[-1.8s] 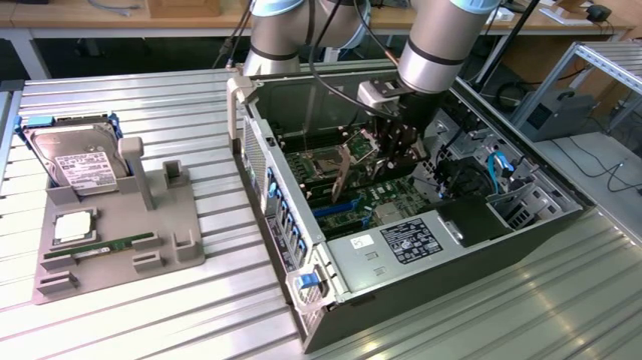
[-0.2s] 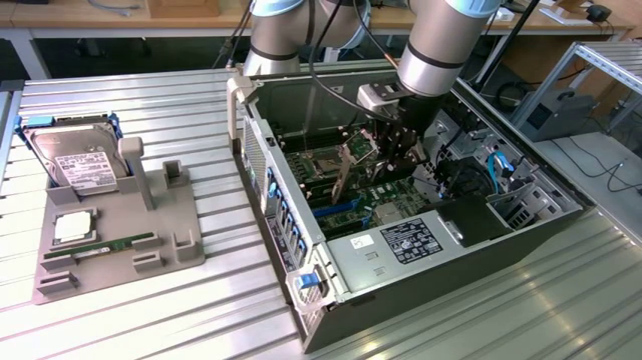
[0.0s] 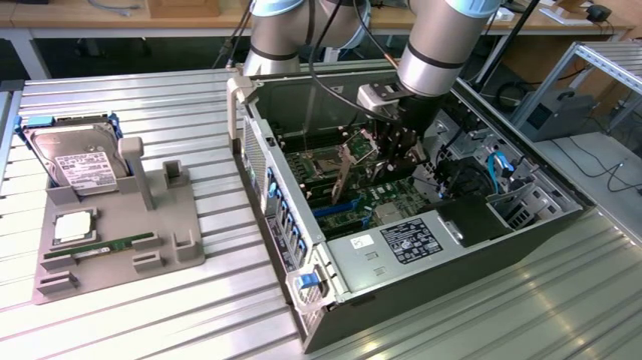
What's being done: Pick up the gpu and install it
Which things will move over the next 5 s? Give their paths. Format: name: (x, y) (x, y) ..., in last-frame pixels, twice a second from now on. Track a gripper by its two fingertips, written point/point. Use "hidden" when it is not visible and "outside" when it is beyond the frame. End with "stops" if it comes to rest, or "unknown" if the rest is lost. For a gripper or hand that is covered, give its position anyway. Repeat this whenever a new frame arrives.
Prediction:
black graphics card: (375, 175) (375, 175) (370, 178) (364, 181) (359, 183) (355, 185) (352, 186) stops
gripper: (379, 167)/(384, 174) (379, 167)/(384, 174) (377, 168)/(382, 175) (370, 172)/(374, 179) (364, 176)/(369, 183) (361, 177)/(366, 184) (357, 179)/(361, 187) (354, 181)/(359, 189) (356, 177)/(361, 185) (352, 180)/(357, 187) (348, 183)/(353, 191)

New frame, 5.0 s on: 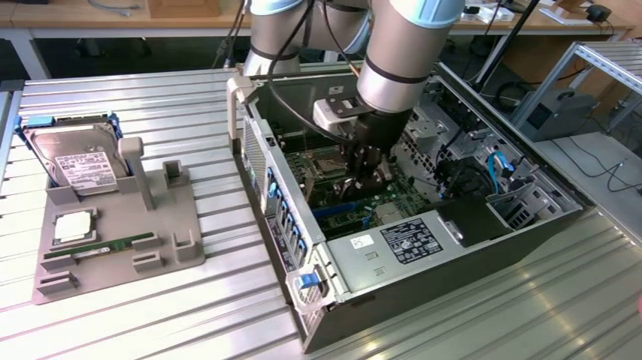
gripper: (348, 183)/(353, 191) (341, 185)/(345, 193) (336, 188)/(341, 196) stops

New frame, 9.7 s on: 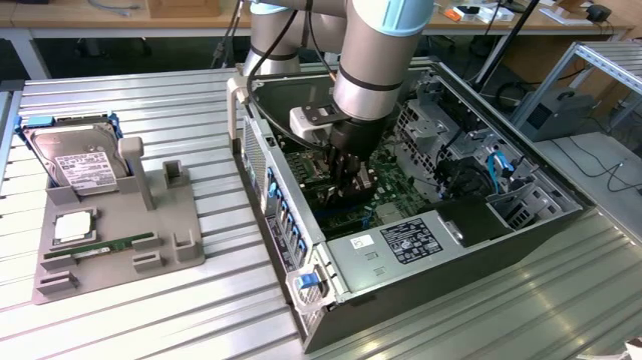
gripper: (333, 191)/(337, 199) (333, 192)/(337, 200) (332, 194)/(337, 202) (331, 192)/(338, 204) (331, 183)/(342, 203) (334, 173)/(346, 193) (336, 168)/(347, 185) (343, 177)/(344, 177) (357, 175)/(357, 175) (373, 171)/(373, 172) (373, 171)/(373, 172)

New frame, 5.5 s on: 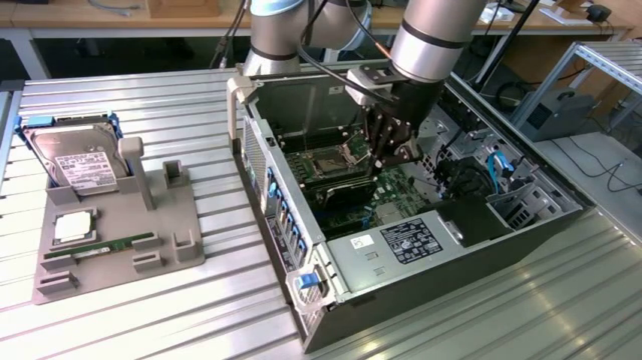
gripper: (371, 172)/(371, 172) (355, 177)/(355, 177) (343, 182)/(343, 182) (331, 184)/(332, 184) (322, 185)/(322, 186) (318, 188)/(318, 188) (316, 190)/(316, 191) (316, 194)/(317, 194) stops

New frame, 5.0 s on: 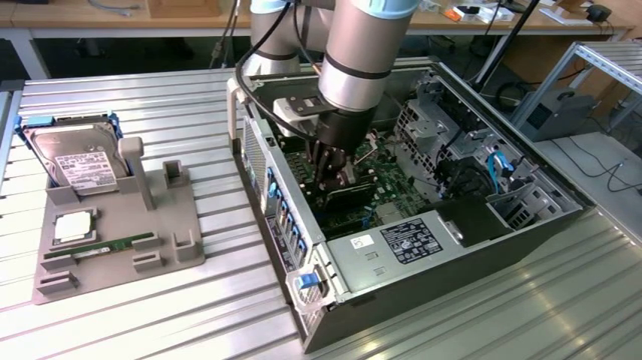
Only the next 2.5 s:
gripper: (318, 195)/(318, 196) (323, 188)/(323, 189) (340, 185)/(340, 185) (352, 182)/(352, 182) (369, 179)/(369, 179) (382, 176)/(382, 176)

